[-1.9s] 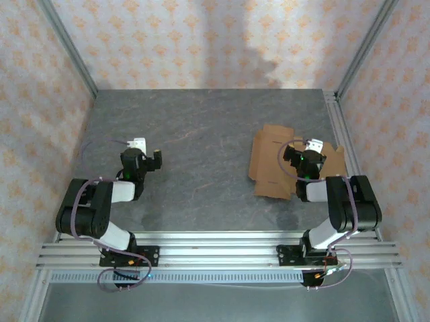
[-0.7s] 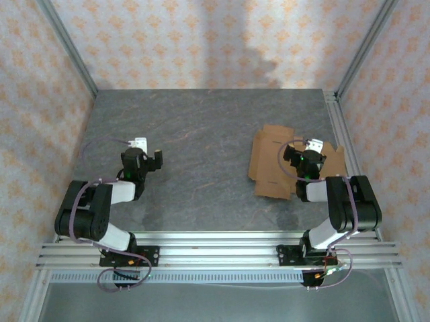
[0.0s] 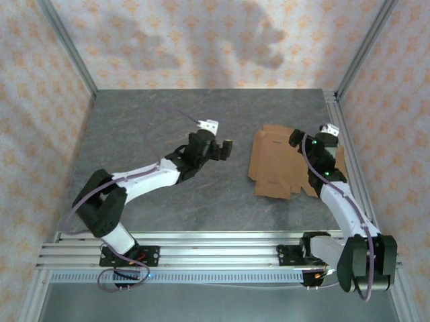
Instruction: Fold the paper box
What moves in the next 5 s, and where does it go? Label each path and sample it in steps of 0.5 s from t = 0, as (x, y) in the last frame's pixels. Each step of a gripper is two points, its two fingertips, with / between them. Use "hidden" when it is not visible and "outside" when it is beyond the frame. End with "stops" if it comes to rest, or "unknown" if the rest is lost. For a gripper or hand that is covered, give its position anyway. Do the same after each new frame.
brown cardboard box blank: (296, 163) (296, 163) (294, 163) (284, 164) (273, 166) (267, 166) stops
robot's left gripper: (203, 135)/(226, 141) (238, 153)/(255, 153) (248, 158)/(256, 158) (251, 158)/(252, 158) (235, 151)/(235, 151) (207, 148)/(227, 149) (185, 158)/(208, 156) (176, 160)/(198, 157) stops
robot's right gripper: (299, 132)/(321, 143) (299, 141)/(322, 151) (299, 141)/(321, 151) (298, 142)/(320, 152) (296, 139)/(318, 149) (278, 140)/(299, 145) (272, 142)/(283, 137) (272, 144)/(279, 140) (272, 148)/(278, 145) (271, 143)/(281, 138) (274, 141)/(281, 137)

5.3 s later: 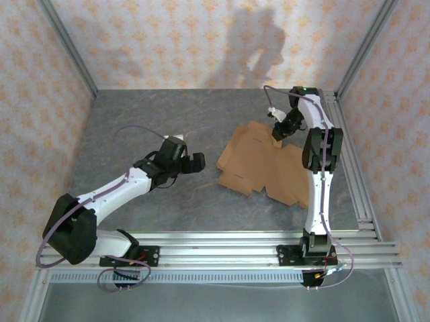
brown cardboard box blank: (269, 165) (255, 151) (246, 135) (245, 127) (240, 133) (236, 138) (236, 138) (236, 138) (236, 137) (233, 136) (227, 141)
robot's left gripper: (178, 162)/(201, 159) (178, 162)/(201, 159) (178, 162)/(201, 159) (180, 160)/(202, 158) (181, 159)/(204, 157) (183, 157)/(205, 156) (194, 151)/(216, 150) (196, 152)/(218, 151) (197, 152)/(219, 151) (198, 152)/(220, 152) (192, 151)/(214, 147)
robot's right gripper: (275, 141)/(277, 140) (272, 134)/(272, 134) (275, 125)/(275, 125) (269, 138)/(270, 138) (259, 145)/(260, 145) (257, 137)/(269, 150) (280, 114)/(297, 121) (268, 116)/(286, 117) (268, 126)/(279, 127) (272, 129)/(272, 129) (266, 138)/(266, 138)

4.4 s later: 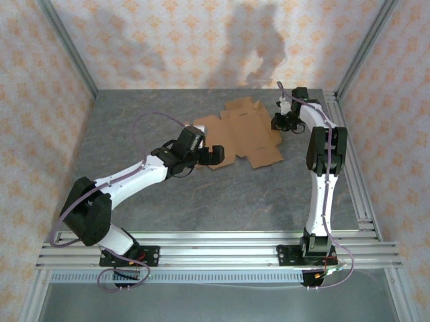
brown cardboard box blank: (234, 135) (228, 140) (222, 144) (218, 148) (217, 148) (214, 150) stops
robot's left gripper: (198, 152)/(220, 152) (193, 151)/(216, 149) (191, 151)/(213, 147) (197, 152)/(218, 147) (192, 146)/(212, 139) (195, 127)/(213, 120) (203, 121)/(220, 121) (206, 124)/(223, 126) (200, 119)/(218, 121) (204, 124)/(222, 125) (207, 127)/(222, 127)
robot's right gripper: (272, 128)/(273, 129) (270, 136)/(270, 136) (257, 144)/(257, 144) (252, 144)/(260, 146) (254, 143)/(255, 143) stops

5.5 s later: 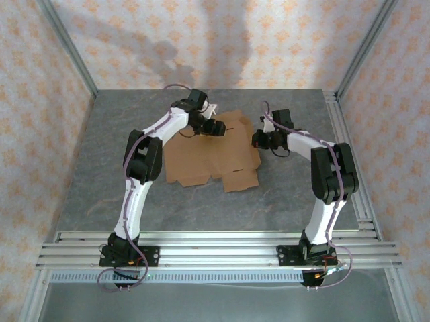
robot's left gripper: (210, 132)/(223, 133) (209, 138)/(222, 139) (209, 138)/(220, 140) (207, 140)/(222, 140) (192, 129)/(211, 126) (182, 161)/(200, 156) (182, 169)/(195, 165) (181, 170)/(194, 166) (181, 170)/(194, 166) (181, 170)/(194, 166) (177, 163)/(193, 159)
robot's right gripper: (252, 142)/(252, 142) (252, 143)/(252, 143) (253, 144)/(253, 144) (252, 142)/(253, 142) (251, 142)/(251, 142) (242, 141)/(255, 142) (249, 149)/(256, 150) (250, 148)/(253, 149) (248, 149)/(252, 149) stops

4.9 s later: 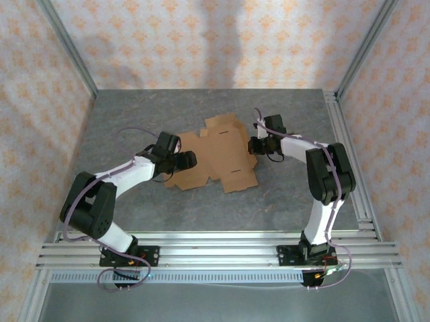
brown cardboard box blank: (212, 154) (210, 164) (207, 170) (208, 169) (208, 168) (216, 164) (217, 160) (220, 161) (224, 155) stops
robot's left gripper: (179, 165)/(194, 161) (176, 162)/(190, 158) (179, 175)/(186, 172) (180, 173)/(187, 171) (180, 173)/(187, 170) (162, 158)/(177, 151) (148, 136)/(165, 126) (149, 135)/(166, 127) (153, 131)/(170, 122) (159, 120)/(173, 113) (179, 121)/(192, 118)
robot's right gripper: (249, 148)/(249, 148) (242, 143)/(242, 143) (237, 149)/(240, 148) (241, 152)/(244, 151) (243, 152)/(243, 152) (249, 146)/(249, 146) (249, 133)/(249, 133) (239, 130)/(239, 130) (237, 127)/(237, 127) (236, 126)/(236, 126) (236, 130)/(236, 130)

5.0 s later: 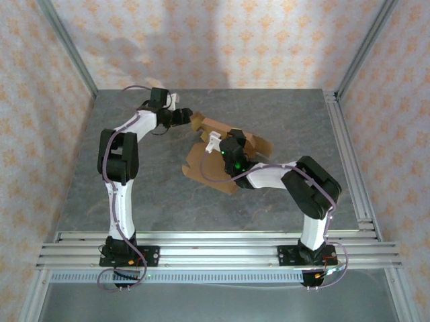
robot's left gripper: (178, 121)/(191, 118) (186, 125)/(198, 123) (191, 127)/(202, 128) (195, 131)/(204, 133) (201, 135)/(209, 140) (202, 132)/(209, 139) (191, 126)/(199, 132) (183, 122)/(189, 126) (199, 127)/(202, 133) (203, 125)/(206, 130) (208, 128)/(210, 132)

